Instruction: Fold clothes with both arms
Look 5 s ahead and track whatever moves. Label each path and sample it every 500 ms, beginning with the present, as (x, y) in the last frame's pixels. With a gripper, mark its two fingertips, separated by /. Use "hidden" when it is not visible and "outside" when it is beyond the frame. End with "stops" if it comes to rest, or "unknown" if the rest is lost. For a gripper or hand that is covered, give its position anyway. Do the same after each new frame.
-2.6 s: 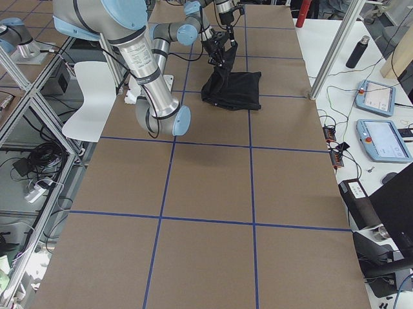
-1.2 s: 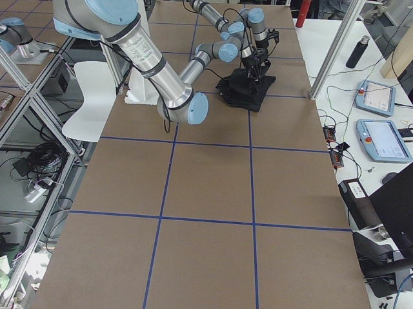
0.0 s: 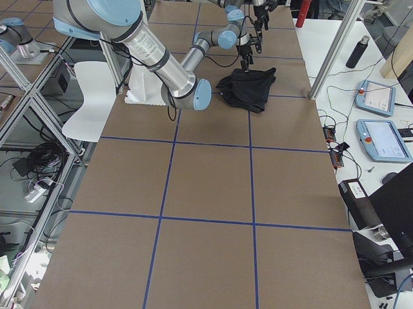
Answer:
robot's right gripper: (252, 65)/(248, 75) (251, 65)/(248, 72) (241, 68)/(242, 72) (237, 70)/(240, 72) (235, 71)/(238, 73) (236, 73)/(239, 75) (236, 72)/(239, 74) (234, 73)/(237, 75) (235, 75)/(237, 76) (239, 74)/(240, 74) (245, 68)/(245, 68)

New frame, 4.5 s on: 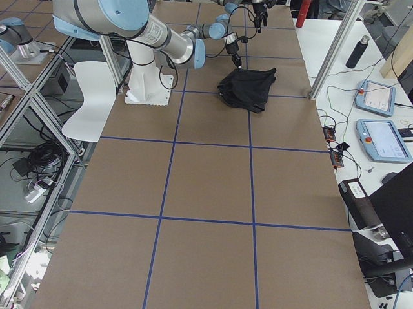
black garment: (248, 88) (248, 88) (252, 91) (256, 95) stops
robot's left gripper: (265, 27)/(260, 33) (265, 27)/(260, 33) (265, 27)/(259, 33) (263, 26)/(257, 32) (262, 26)/(257, 31) (259, 18)/(254, 24) (255, 1)/(252, 9) outside outside outside outside
robot's right gripper: (240, 73)/(240, 73) (246, 69)/(246, 69) (263, 83)/(263, 83) (271, 98)/(272, 98) (271, 93)/(276, 98) (277, 86)/(283, 94) (273, 113)/(280, 126) (257, 153)/(260, 171) (242, 178)/(239, 199) (233, 184)/(229, 205) (228, 190)/(223, 211)

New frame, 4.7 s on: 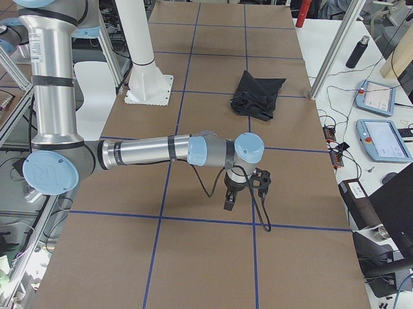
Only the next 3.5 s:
robot's right gripper: (232, 186)/(227, 206) (227, 192)/(222, 213) (221, 193)/(218, 214) (217, 191)/(215, 213) (218, 190)/(217, 211) stops

